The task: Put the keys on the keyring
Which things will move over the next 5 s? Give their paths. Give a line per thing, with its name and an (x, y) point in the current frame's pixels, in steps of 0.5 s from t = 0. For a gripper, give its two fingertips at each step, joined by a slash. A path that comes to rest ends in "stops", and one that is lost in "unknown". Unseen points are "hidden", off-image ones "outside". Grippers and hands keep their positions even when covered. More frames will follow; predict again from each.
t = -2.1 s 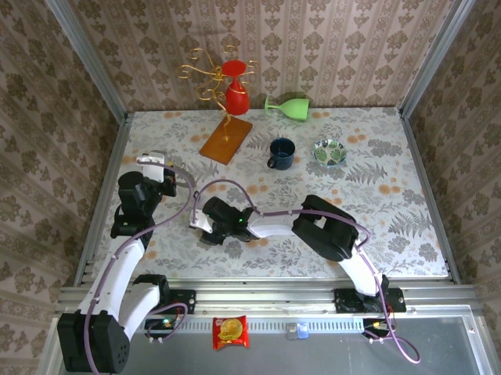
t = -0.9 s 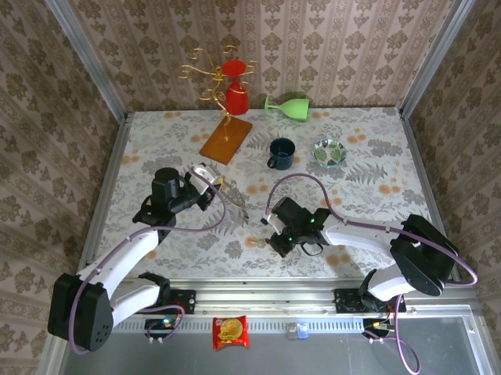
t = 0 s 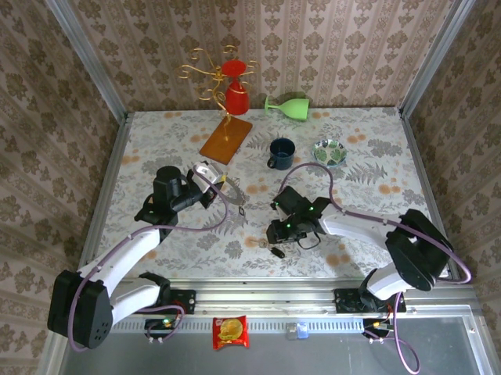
large metal keyring with tag: (233, 191) (231, 192) (231, 192) (232, 191) (231, 191) (230, 190) (229, 190) (229, 190) (229, 190) (231, 197) (250, 209)
key with black tag: (272, 249) (273, 250) (273, 250) (274, 249) (272, 251) (271, 252) (270, 251) (270, 249) (271, 245) (282, 235) hidden
robot's left gripper: (225, 175)/(226, 176) (224, 174)/(225, 175) (224, 174)/(225, 174) (224, 174)/(225, 174) (223, 175)/(223, 175) (222, 174)/(223, 175) (222, 174)/(222, 174) (222, 174)/(222, 175) (222, 174)/(222, 175) (225, 181)/(225, 181) (242, 191)/(242, 191)
robot's right gripper: (268, 240)/(276, 239) (264, 249)/(271, 245) (271, 247)/(272, 246) (267, 242)/(267, 242) (260, 234)/(260, 234) (275, 252)/(275, 252) (275, 247)/(276, 247) (273, 245)/(277, 244) (275, 243)/(276, 243) (273, 220)/(273, 220) (265, 206)/(265, 205)

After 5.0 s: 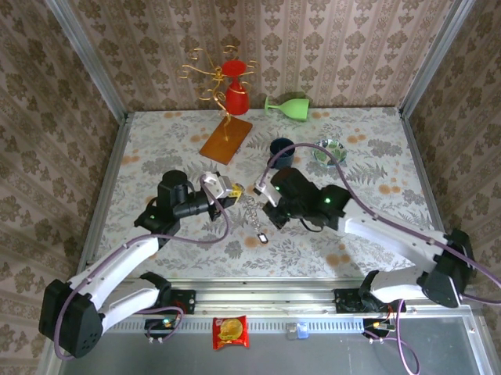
large metal keyring with tag: (250, 209) (247, 202) (247, 205) (244, 202) (242, 198) (243, 194) (249, 198) (250, 205) stops
robot's right gripper: (264, 205)/(265, 205) (254, 200)/(255, 199) (257, 193)/(258, 192) (248, 185)/(249, 185) (244, 205)/(244, 205) (257, 190)/(258, 190) (258, 194)/(259, 193) (255, 196)/(256, 195) stops

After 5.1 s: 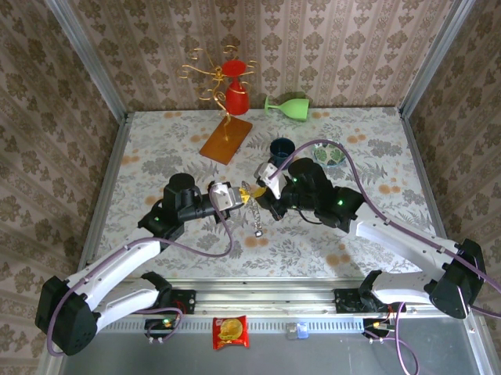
large metal keyring with tag: (251, 205) (251, 206) (254, 211) (255, 213) (256, 215) (258, 216) (259, 215) (257, 216) (254, 218) (264, 218) (257, 220)
key with black tag: hidden hidden hidden hidden hidden (264, 212) (263, 212) (263, 213) (262, 213) (279, 240) (266, 217)
robot's left gripper: (249, 195)/(250, 196) (250, 194)/(250, 195) (252, 198)/(252, 198) (254, 202)/(254, 202) (255, 201)/(255, 202) (254, 199)/(255, 206) (255, 207)/(255, 207) (256, 208)/(256, 208) (258, 207)/(258, 207) stops
robot's right gripper: (254, 194)/(254, 194) (255, 193)/(255, 193) (262, 203)/(265, 192) (257, 202)/(258, 194) (256, 202)/(256, 201) (257, 204)/(257, 204) (256, 208)/(256, 203) (262, 208)/(263, 204) stops

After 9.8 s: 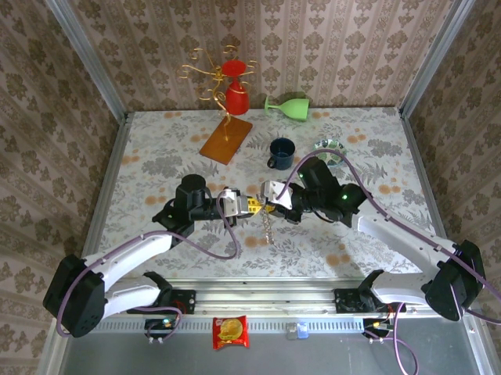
robot's left gripper: (262, 207)/(262, 207) (262, 205)/(262, 205) (262, 202)/(262, 206) (260, 201)/(261, 208) (261, 208)/(261, 209) (260, 206)/(260, 206) (261, 205)/(261, 205) (261, 205)/(261, 205) (262, 202)/(262, 202) (263, 202)/(263, 203) (261, 196)/(262, 205)

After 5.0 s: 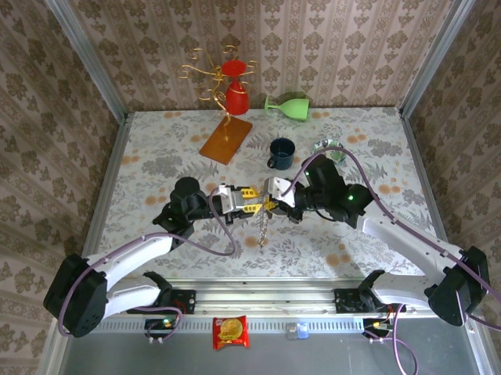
large metal keyring with tag: (264, 216) (262, 220) (262, 219) (263, 218) (264, 216) (265, 215) (265, 213) (265, 212) (258, 212) (241, 215) (223, 217)
robot's left gripper: (261, 196)/(262, 205) (263, 204)/(263, 204) (262, 206)/(262, 206) (262, 206)/(262, 206) (264, 205)/(264, 205) (264, 202)/(264, 202) (264, 201)/(264, 201) (263, 198)/(263, 199) (261, 197)/(263, 206) (218, 170)/(233, 184) (158, 165)/(178, 166)
robot's right gripper: (265, 205)/(265, 204) (263, 206)/(263, 205) (267, 210)/(268, 203) (267, 207)/(267, 206) (263, 206)/(264, 202) (270, 214)/(271, 204) (263, 212)/(265, 202) (266, 203)/(266, 202) (270, 200)/(271, 199) (260, 203)/(260, 202) (224, 204)/(224, 204)

